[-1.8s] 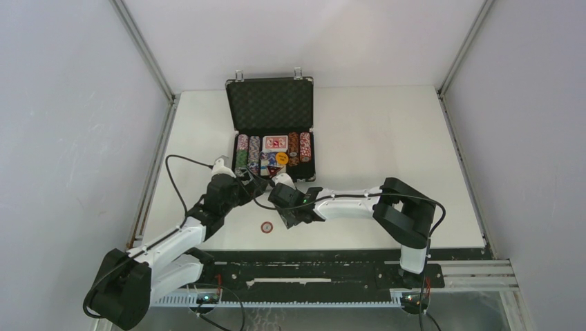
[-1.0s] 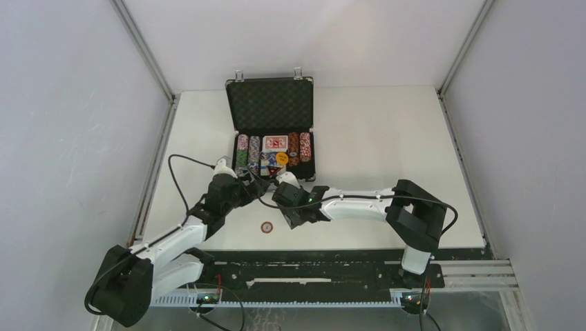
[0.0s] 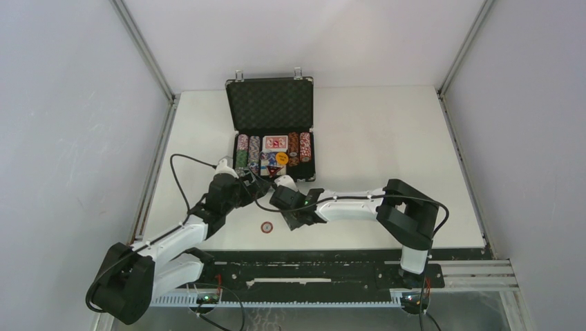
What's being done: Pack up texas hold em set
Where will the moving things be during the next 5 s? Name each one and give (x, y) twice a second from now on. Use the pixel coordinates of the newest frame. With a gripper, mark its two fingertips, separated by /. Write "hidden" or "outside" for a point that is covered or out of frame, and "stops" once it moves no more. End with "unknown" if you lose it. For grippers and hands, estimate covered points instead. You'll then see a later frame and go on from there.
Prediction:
brown poker chip: hidden hidden hidden hidden hidden (291, 226) (287, 237) (285, 243) (285, 245) hidden hidden
robot's left gripper: (252, 192)/(269, 183) (252, 192)/(269, 183) (252, 205)/(254, 204) (248, 215)/(257, 210) (245, 215)/(259, 208) (243, 216)/(258, 210) (243, 216)/(258, 209) stops
robot's right gripper: (292, 222)/(300, 217) (294, 221)/(304, 215) (291, 223)/(302, 215) (293, 222)/(300, 217) (288, 217)/(293, 214) (291, 220)/(292, 220) (287, 232)/(289, 231) (286, 239)/(287, 238) (284, 243)/(296, 234) (283, 248)/(295, 236) (280, 253)/(292, 239)

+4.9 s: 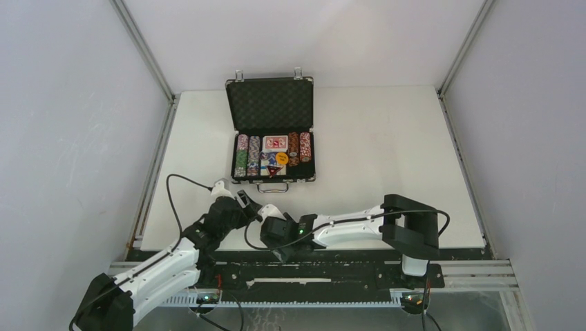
robot's left gripper: (246, 213)/(261, 206) (246, 214)/(261, 206) (246, 213)/(261, 206) (245, 214)/(261, 207) (245, 214)/(260, 207) (246, 214)/(262, 207) (266, 219)/(280, 215) (277, 215)/(288, 211) (286, 212)/(294, 208) (289, 212)/(296, 208) (291, 216)/(298, 213)
robot's right gripper: (280, 253)/(292, 239) (280, 251)/(290, 239) (280, 249)/(289, 239) (280, 248)/(287, 240) (281, 245)/(288, 238) (286, 235)/(293, 228) (290, 224)/(298, 217) (294, 223)/(301, 216) stops

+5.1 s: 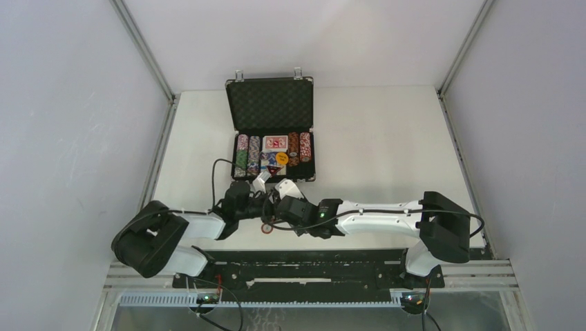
brown poker chip: hidden hidden hidden hidden hidden (304, 192) (290, 158) (288, 165) (293, 163) stops
robot's left gripper: (293, 218)/(300, 215) (295, 219)/(301, 216) (297, 219)/(302, 216) (300, 219)/(303, 217) (303, 218)/(303, 218) (304, 192)/(304, 192) (291, 155)/(291, 155) (292, 159)/(292, 159) (296, 165)/(296, 165) stops
robot's right gripper: (297, 221)/(305, 215) (298, 222)/(305, 215) (297, 222)/(305, 216) (297, 222)/(305, 216) (298, 222)/(304, 217) (314, 206)/(328, 198) (329, 184)/(333, 183) (331, 183)/(335, 181) stops

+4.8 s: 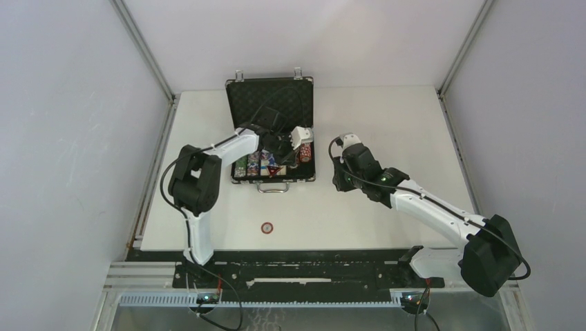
robot's left gripper: (296, 165)/(296, 165) (297, 162)/(297, 162) (296, 166)/(296, 166) (296, 164)/(296, 164) (296, 156)/(297, 157) (291, 152)/(294, 157) (291, 137)/(295, 144) (253, 125)/(277, 130) (216, 171)/(236, 159) (212, 185)/(228, 170) (214, 188)/(229, 172)
robot's right gripper: (335, 180)/(338, 179) (335, 181)/(339, 180) (335, 182)/(339, 181) (336, 183)/(339, 182) (336, 182)/(339, 181) (335, 183)/(339, 182) (335, 185)/(338, 184) (305, 200)/(312, 196) (264, 220)/(275, 209) (262, 230)/(271, 219) (264, 232)/(273, 222)

